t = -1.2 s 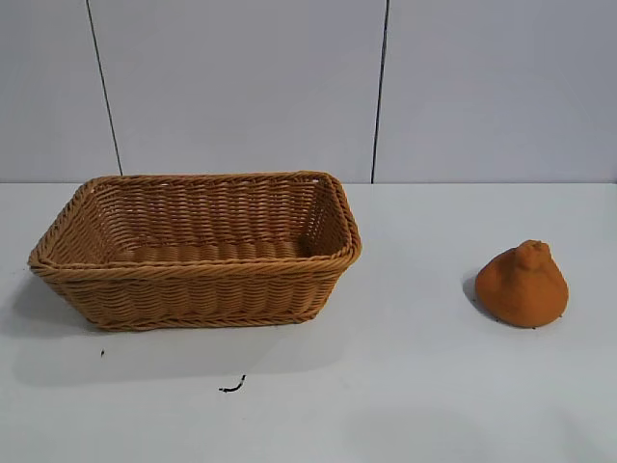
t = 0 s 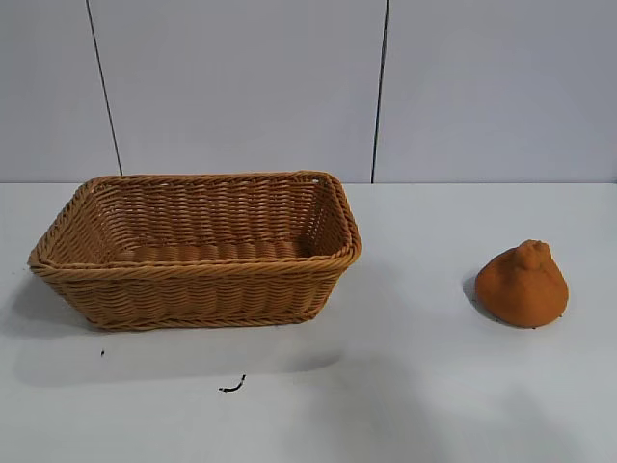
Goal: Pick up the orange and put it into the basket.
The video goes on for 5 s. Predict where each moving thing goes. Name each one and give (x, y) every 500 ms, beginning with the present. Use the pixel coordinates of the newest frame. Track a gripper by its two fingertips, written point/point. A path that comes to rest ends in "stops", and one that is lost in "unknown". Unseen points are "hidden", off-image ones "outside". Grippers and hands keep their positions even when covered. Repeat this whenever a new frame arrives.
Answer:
orange: (522, 286) (522, 286) (522, 286) (523, 279) (502, 249) (444, 181) (387, 114) (308, 166) (232, 235) (236, 242) (239, 249)
black robot gripper: outside (580, 79)/(615, 92) (502, 225)/(604, 240) (513, 262)/(577, 258) (497, 257)/(538, 240) (439, 191)/(479, 171) (381, 125)/(421, 101) (303, 176)/(339, 155) (231, 240)/(264, 223) (285, 196)/(339, 185) (340, 153)/(414, 148)

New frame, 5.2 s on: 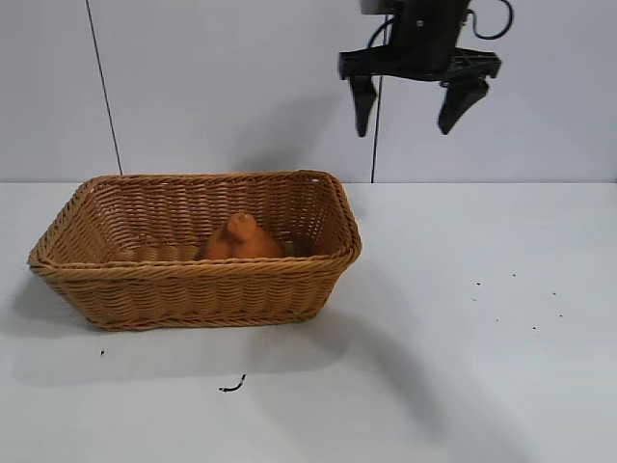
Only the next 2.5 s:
black robot gripper: (362, 136)/(444, 133) (475, 132)/(561, 139) (493, 158)/(589, 166) outside outside outside

